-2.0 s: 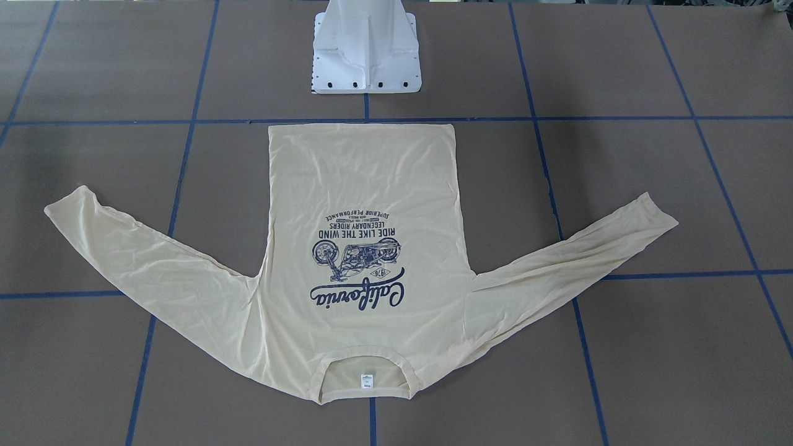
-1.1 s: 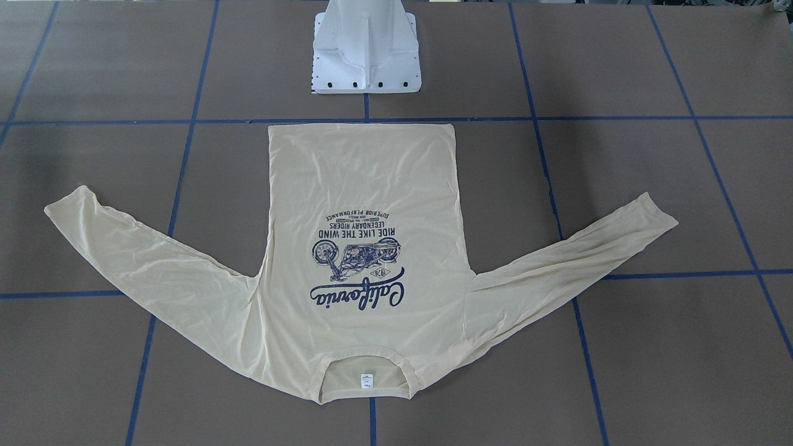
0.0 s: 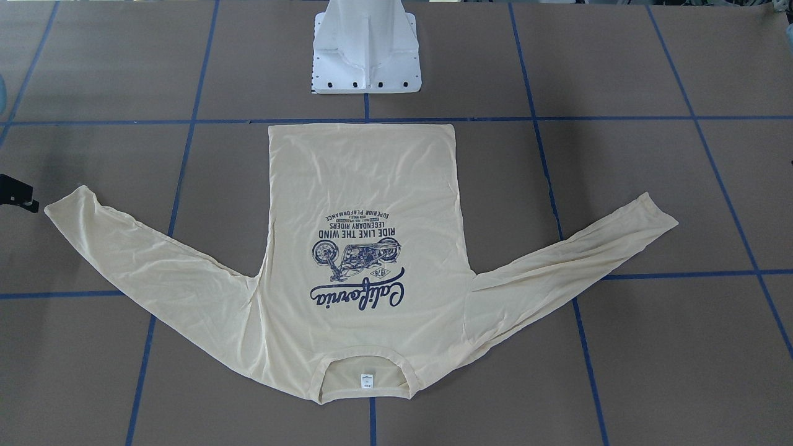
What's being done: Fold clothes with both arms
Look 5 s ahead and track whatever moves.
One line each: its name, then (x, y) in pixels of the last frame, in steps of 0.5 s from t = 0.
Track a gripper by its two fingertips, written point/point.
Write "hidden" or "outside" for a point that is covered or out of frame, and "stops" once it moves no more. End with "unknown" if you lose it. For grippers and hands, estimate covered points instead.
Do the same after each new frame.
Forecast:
cream long-sleeve printed shirt: (357, 264) (357, 264) (357, 264) (358, 264) (363, 265) (368, 266) (375, 266) (381, 266) (384, 265) stops
robot's left gripper: outside outside outside outside outside outside/(792, 169) outside/(787, 169) outside/(785, 169) outside/(785, 169) outside/(780, 167) outside/(770, 170)
robot's right gripper: (36, 209)/outside (59, 211)/(15, 217) (73, 215)/(32, 219) (63, 217)/(53, 218) (81, 207)/(80, 207) (158, 230)/(158, 229) (256, 250)/(255, 250) (361, 247)/(360, 247) (442, 222)/(441, 222) (489, 228)/(469, 232) (489, 231)/(437, 240)

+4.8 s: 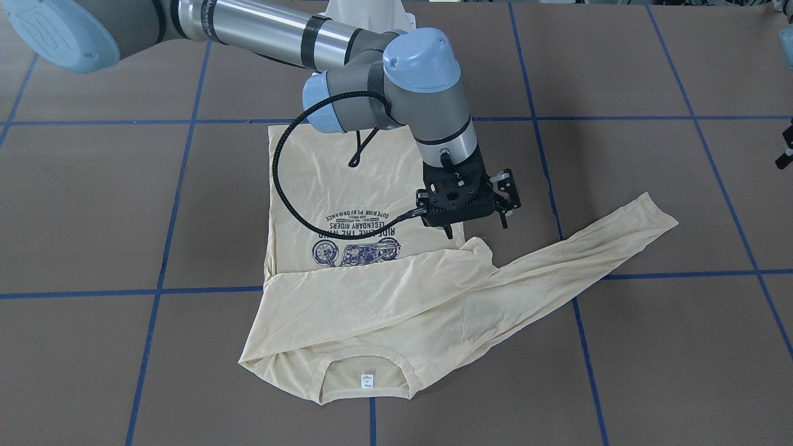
robot's left gripper: outside/(779, 167) (767, 200)/(721, 184) (715, 220)/(674, 207) (695, 234)/(666, 223) (689, 234)/(666, 226) (681, 229)/(663, 222) (673, 226)/(663, 222) (666, 212)/(666, 212) (655, 214)/(655, 214) (522, 195)/(522, 195) (413, 178)/(413, 178)
robot's right gripper: (500, 227)/(455, 236) (396, 245)/(346, 251) (243, 253)/(200, 253) (172, 246)/(130, 246) (155, 240)/(114, 239) (154, 240)/(114, 239) (154, 240)/(113, 239) (136, 242)/(95, 241) (83, 241)/(42, 241) (63, 244)/(22, 244) (43, 248)/(2, 247)

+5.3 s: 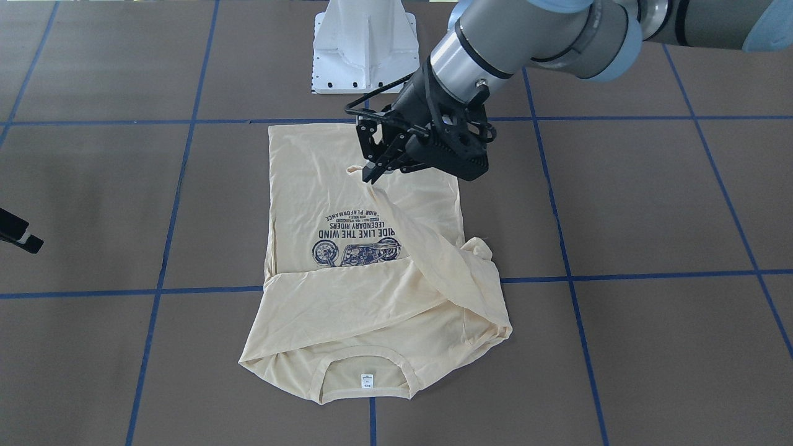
robot's left gripper: (370, 179)/(369, 179) (308, 211)/(308, 211) (319, 228)/(281, 218) (381, 203)/(329, 185) (450, 194)/(403, 176) (467, 196)/(421, 179) stops
robot's right gripper: (39, 248)/outside (37, 249)/outside (38, 250)/outside (93, 240)/(54, 234) (224, 201)/(192, 190) (283, 161)/(255, 150) (284, 145)/(259, 135) (286, 138)/(263, 128) (285, 137)/(266, 129) (277, 133)/(275, 132) (274, 128)/(274, 128)

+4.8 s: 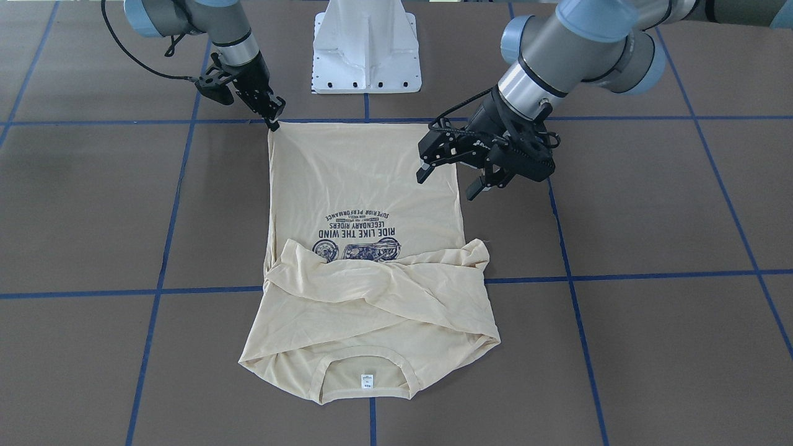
cream long-sleeve printed shirt: (368, 266) (367, 265) (366, 263) (364, 262) (364, 261) (364, 261) (364, 261) (364, 257) (364, 240) (364, 226) (365, 229)
robot's left gripper: (466, 197)/(421, 181) (479, 189)/(439, 183) (464, 145)/(432, 147) (454, 122)/(428, 127) (449, 119)/(426, 123) (450, 124)/(428, 128) (447, 125)/(432, 129) (446, 129)/(445, 129) (450, 105)/(450, 105) (441, 72)/(441, 72) (443, 94)/(443, 95)
robot's right gripper: (275, 130)/(275, 130) (269, 123)/(269, 122) (267, 120)/(267, 119) (269, 119)/(269, 119) (269, 119)/(268, 119) (268, 120)/(267, 120) (268, 120)/(267, 120) (268, 120)/(267, 120) (263, 110)/(263, 110) (260, 90)/(260, 90) (250, 123)/(249, 123)

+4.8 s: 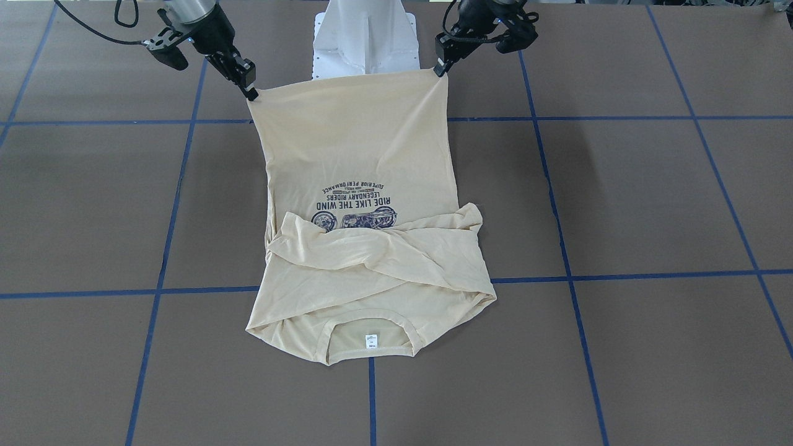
cream long-sleeve printed shirt: (364, 221) (367, 247) (370, 273) (371, 277) stops
robot's left gripper: (439, 78)/(438, 78) (453, 143)/(452, 144) (490, 209)/(489, 209) (496, 265)/(495, 266) (505, 298)/(504, 299) (502, 310)/(502, 311) (506, 314)/(505, 314) (514, 315)/(505, 320) (527, 323)/(515, 330) (533, 321)/(521, 327) (537, 319)/(525, 326)
robot's right gripper: (254, 102)/(254, 102) (241, 171)/(241, 171) (236, 227)/(236, 226) (243, 281)/(242, 280) (250, 319)/(248, 317) (261, 333)/(258, 330) (262, 336)/(256, 331) (267, 344)/(245, 323) (274, 343)/(248, 321) (306, 330)/(279, 310) (325, 336)/(297, 316)

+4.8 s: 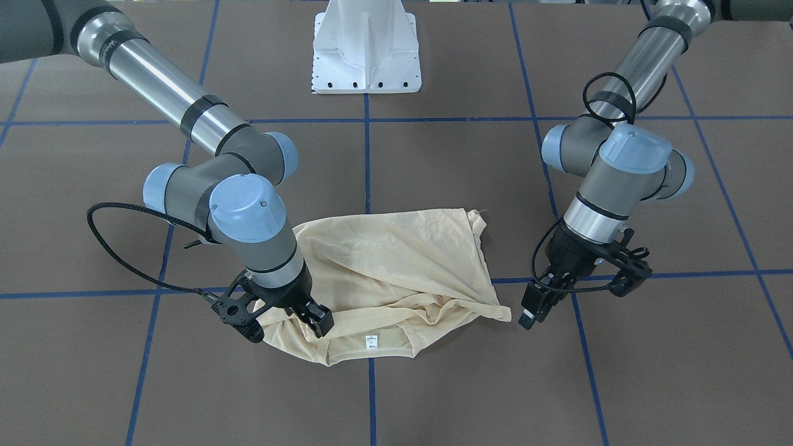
robot's left gripper: (536, 320)/(524, 326) (538, 320)/(526, 326) (544, 320)/(532, 327) (547, 320)/(536, 327) (551, 319)/(539, 326) stops
robot's right gripper: (320, 332)/(293, 312) (327, 335)/(301, 317) (323, 334)/(303, 320) (314, 329)/(313, 328) (298, 325)/(297, 325) (264, 333)/(264, 333) (256, 340)/(255, 340) (257, 346)/(247, 338) (274, 324)/(253, 309) (277, 259)/(256, 246) (284, 242)/(263, 231)

